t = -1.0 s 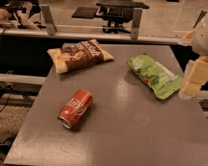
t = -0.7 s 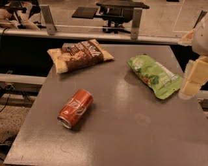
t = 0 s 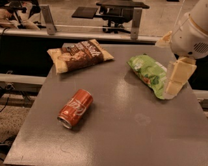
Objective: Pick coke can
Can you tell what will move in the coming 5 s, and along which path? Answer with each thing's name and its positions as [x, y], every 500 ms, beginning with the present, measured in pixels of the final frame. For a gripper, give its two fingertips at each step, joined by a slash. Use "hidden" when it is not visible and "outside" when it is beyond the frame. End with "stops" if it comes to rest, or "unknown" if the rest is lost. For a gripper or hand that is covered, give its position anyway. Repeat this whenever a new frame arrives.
red coke can: [75, 109] [75, 109] [75, 109] [75, 109] [75, 109] [75, 109] [75, 109] [75, 109] [76, 109] [74, 104] [69, 96]
robot gripper: [156, 45]/[167, 97] [128, 52]/[148, 103] [99, 59]/[129, 109] [75, 76]/[111, 119] [60, 85]/[99, 123] [53, 92]/[95, 127] [49, 98]/[93, 131] [58, 109]/[84, 127] [61, 111]/[79, 124] [59, 106]/[78, 119] [52, 99]/[73, 113]

